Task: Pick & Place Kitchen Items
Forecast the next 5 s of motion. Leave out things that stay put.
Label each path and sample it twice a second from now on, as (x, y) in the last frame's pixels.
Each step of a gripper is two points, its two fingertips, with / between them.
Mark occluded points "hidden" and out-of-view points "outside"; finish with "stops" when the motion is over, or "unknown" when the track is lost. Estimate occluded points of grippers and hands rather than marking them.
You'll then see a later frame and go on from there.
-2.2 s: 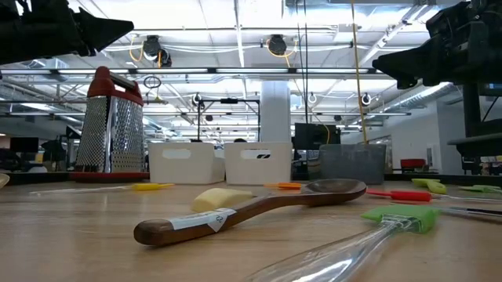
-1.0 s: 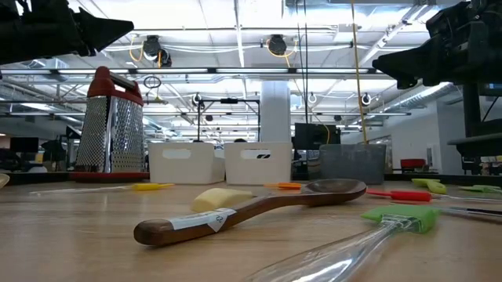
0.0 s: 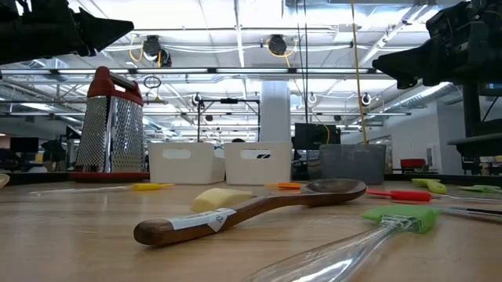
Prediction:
robot's left gripper: (134, 24)/(134, 23) (134, 24)/(134, 23) (134, 24)/(134, 23) (133, 23)/(133, 22) (133, 23)/(133, 22) (134, 23)/(133, 21) (143, 12)/(142, 8) (166, 26)/(165, 18) stops

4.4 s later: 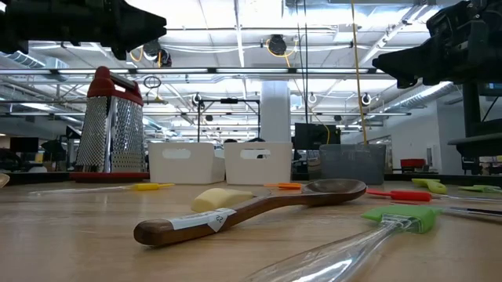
robot's left gripper: (167, 28)/(166, 20) (167, 28)/(166, 19) (170, 19)/(168, 8) (189, 31)/(190, 20) (184, 42)/(186, 30) (179, 111)/(184, 107) (167, 134)/(175, 131) (160, 138)/(170, 135) (160, 138)/(170, 135) (156, 143)/(165, 141) (148, 165)/(156, 167)
robot's right gripper: (382, 69)/(378, 72) (382, 69)/(378, 72) (382, 68)/(378, 71) (385, 26)/(382, 30) (381, 20)/(374, 30) (360, 38)/(352, 48) (356, 45)/(349, 56) stops

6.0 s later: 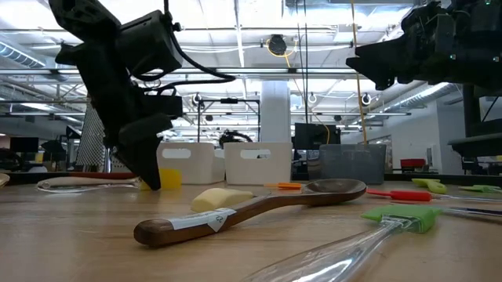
yellow silicone brush with clear handle: (111, 183) (128, 156) (180, 103) (188, 103) (193, 120) (198, 138) (197, 155) hidden hidden hidden hidden
robot's left gripper: (142, 198)/(143, 198) (172, 150)/(173, 150) (210, 91)/(211, 90) (212, 91)/(212, 91) (214, 90)/(214, 90) (212, 133)/(213, 133) (208, 152)/(210, 153) (207, 153)/(211, 153) (209, 149)/(214, 150) (219, 107)/(224, 106) (224, 63)/(228, 61)
robot's right gripper: (355, 48)/(348, 58) (355, 49)/(348, 58) (355, 55)/(348, 63) (354, 58)/(347, 67) (354, 58)/(347, 67) (354, 59)/(347, 67) (354, 60)/(347, 68) (355, 64)/(347, 72) (355, 65)/(347, 73) (355, 66)/(347, 74) (339, 75)/(333, 85)

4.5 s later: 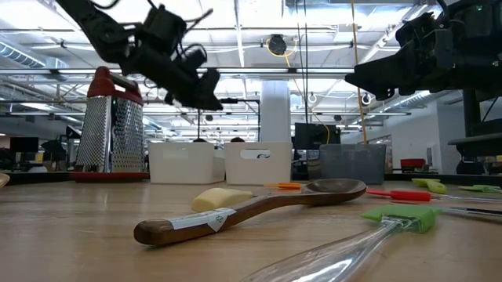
red spatula with clear handle: (434, 197) (434, 197) (434, 197) (434, 197) (435, 196) (442, 199) (450, 201) (451, 201) (458, 202) (452, 196) (420, 178)
robot's left gripper: (219, 107)/(224, 106) (224, 63)/(228, 61) (223, 65)/(227, 62) (223, 66)/(227, 64) (223, 66)/(227, 64) (222, 69)/(226, 67) (221, 72)/(225, 69) stops
robot's right gripper: (355, 66)/(347, 74) (339, 75)/(333, 85) (390, 116)/(375, 131) (388, 176)/(376, 177) (381, 183)/(368, 185) (393, 180)/(387, 183) (408, 166)/(402, 177) (407, 183)/(409, 192) (421, 184)/(421, 192) (424, 190)/(424, 190) (387, 140)/(387, 140)

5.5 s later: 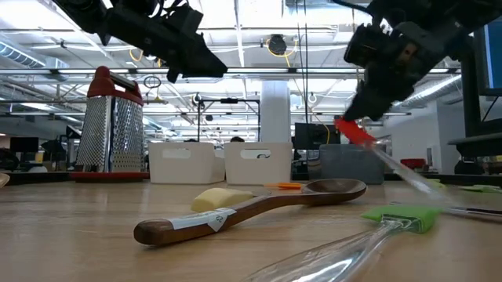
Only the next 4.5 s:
red spatula with clear handle: (387, 160) (311, 132) (289, 118) (263, 94) (258, 74) (259, 78) (240, 86) (220, 93) (195, 117) (199, 141)
robot's left gripper: (225, 73)/(228, 69) (242, 84)/(245, 79) (263, 80)/(266, 73) (262, 85)/(267, 73) (259, 89)/(264, 83) (260, 87)/(261, 87) (256, 81)/(256, 81) (226, 91)/(226, 91) (198, 123)/(198, 123) (194, 151)/(195, 151)
robot's right gripper: (343, 110)/(343, 110) (311, 81)/(311, 81) (303, 68)/(303, 68) (288, 50)/(288, 50) (287, 37)/(287, 37) (288, 42)/(288, 43) (287, 44)/(288, 50) (287, 45)/(288, 51) (288, 57)/(289, 62) (288, 57)/(289, 63)

